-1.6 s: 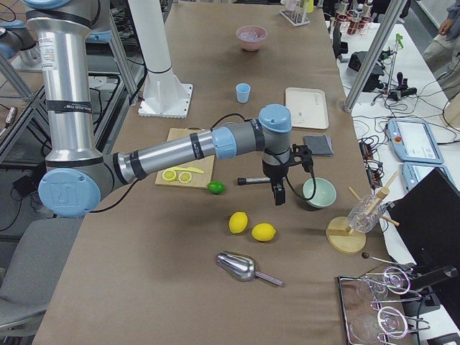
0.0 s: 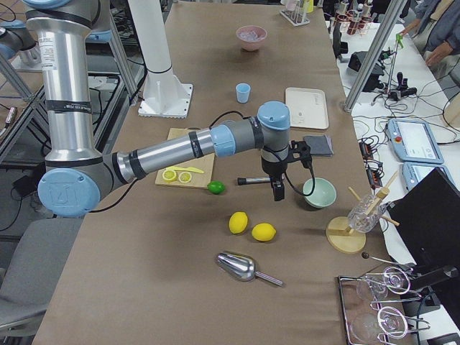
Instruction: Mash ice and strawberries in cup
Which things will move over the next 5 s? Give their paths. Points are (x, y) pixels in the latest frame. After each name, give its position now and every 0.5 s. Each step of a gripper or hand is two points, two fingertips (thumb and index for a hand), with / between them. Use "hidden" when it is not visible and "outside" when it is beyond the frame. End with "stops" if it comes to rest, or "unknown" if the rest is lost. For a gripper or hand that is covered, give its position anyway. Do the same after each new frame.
hand on the right: (429, 58)/(426, 65) (426, 59)/(422, 65) (425, 57)/(421, 64) (425, 56)/(422, 63) (425, 56)/(423, 63) (425, 55)/(423, 63) (423, 54)/(423, 63) stops
robot's left gripper: outside outside (270, 3)/(268, 9) (264, 18)/(260, 23) (261, 27)/(255, 32) (257, 34)/(251, 38) (254, 37)/(248, 41) (254, 39)/(247, 43) (253, 40)/(247, 43) stops

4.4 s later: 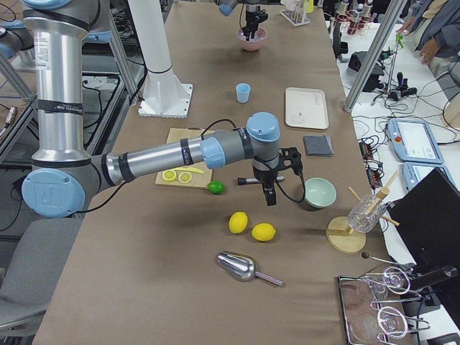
clear ice cube: (250, 39) (250, 39) (253, 36) (257, 33) (261, 29) (269, 28) (272, 32) (269, 42) (261, 56) (255, 67) (249, 78)
robot's left gripper: (253, 41)/(248, 44) (251, 42)/(249, 43) (252, 39)/(250, 40) (255, 34)/(253, 35) (263, 30)/(261, 31) (272, 29)/(270, 30) (275, 32)/(274, 33) (273, 40)/(271, 41) (263, 60)/(262, 60) (252, 77)/(250, 78) (249, 82)/(248, 83)

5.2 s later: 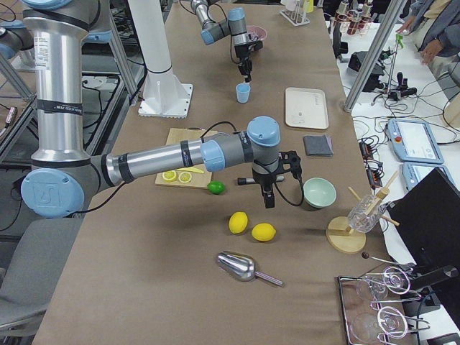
hand on the left: (402, 30)/(396, 32) (402, 30)/(396, 32) (404, 25)/(398, 28) (406, 20)/(401, 22) (405, 21)/(400, 23) (403, 26)/(398, 29) (402, 29)/(397, 33) stops
hand on the right: (422, 54)/(422, 63) (422, 54)/(422, 63) outside outside outside outside outside outside outside (428, 22)/(425, 27) (437, 57)/(435, 64)
robot's left gripper: (249, 83)/(248, 84) (250, 82)/(246, 84) (256, 70)/(250, 74) (266, 55)/(260, 58) (271, 40)/(263, 43) (272, 31)/(263, 35) (272, 30)/(262, 34) (269, 30)/(259, 34) (268, 32)/(258, 35) (265, 35)/(254, 38) (261, 37)/(251, 40)

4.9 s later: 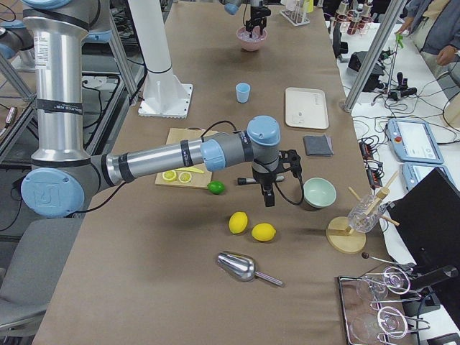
clear ice cube: (253, 39) (253, 39) (253, 39) (253, 39) (253, 39) (257, 37) (261, 34) (266, 31) (272, 32) (274, 37) (265, 51)
hand on the left: (402, 30)/(396, 33) (402, 30)/(396, 33) (402, 30)/(396, 33) (402, 30)/(396, 33) (402, 30)/(396, 33) (402, 30)/(396, 33) (402, 30)/(396, 33) (402, 30)/(396, 33) (405, 25)/(399, 27) (410, 19)/(403, 20) outside
hand on the right: (438, 58)/(436, 64) (424, 56)/(420, 62) (421, 56)/(417, 62) (421, 55)/(417, 62) (421, 55)/(417, 62) (423, 54)/(419, 60) (425, 52)/(421, 58) (427, 50)/(423, 56) (444, 57)/(440, 63) (445, 57)/(442, 63) (440, 55)/(437, 61)
robot's left gripper: (261, 37)/(251, 40) (259, 39)/(249, 41) (258, 40)/(249, 42) (257, 41)/(250, 43) (256, 42)/(250, 43) (256, 40)/(253, 41) (260, 33)/(257, 34) (267, 32)/(264, 33) (274, 33)/(271, 33) (275, 39)/(273, 39) (268, 57)/(265, 58)

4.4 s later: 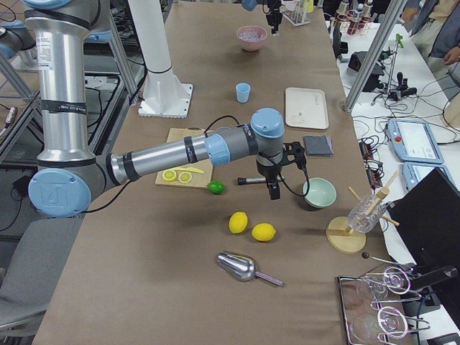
clear ice cube: (276, 34) (267, 48) (258, 62) (250, 77) hidden hidden hidden hidden hidden hidden hidden
hand on the left: (410, 19)/(403, 20) outside outside outside outside outside outside outside outside (415, 25)/(411, 28) outside
hand on the right: (446, 58)/(443, 63) (441, 55)/(438, 61) (436, 53)/(434, 59) (430, 51)/(429, 57) (434, 53)/(432, 59) (439, 55)/(437, 62) (443, 58)/(441, 64) outside outside outside outside
robot's left gripper: (276, 36)/(273, 36) (269, 53)/(267, 54) (259, 68)/(257, 69) (250, 80)/(247, 81) (248, 81)/(246, 83) (247, 83)/(245, 84) (248, 81)/(244, 83) (257, 69)/(249, 72) (266, 54)/(258, 56) (271, 38)/(261, 41) (268, 31)/(257, 34)

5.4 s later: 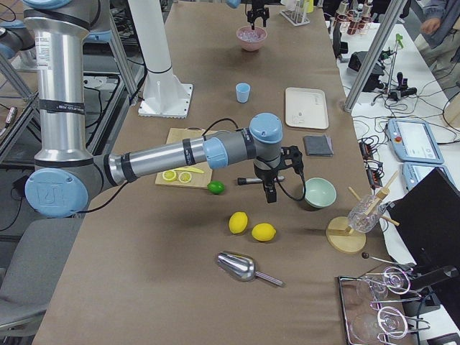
clear ice cube: (247, 38) (247, 38) (247, 38) (247, 38) (247, 38) (250, 36) (254, 34) (258, 32) (263, 31) (268, 32) (260, 51)
hand on the left: outside outside outside (414, 36)/(409, 40) (413, 35)/(408, 38) (413, 35)/(407, 38) (412, 34)/(407, 38) (411, 33)/(407, 37) (408, 32)/(404, 36) (404, 30)/(399, 35) (404, 32)/(399, 36)
robot's left gripper: (264, 29)/(254, 32) (261, 31)/(251, 33) (257, 36)/(247, 38) (254, 39)/(244, 41) (251, 41)/(243, 42) (250, 42)/(244, 43) (249, 41)/(247, 41) (256, 34)/(254, 34) (267, 32)/(264, 32) (269, 33)/(267, 33) (264, 51)/(262, 51)

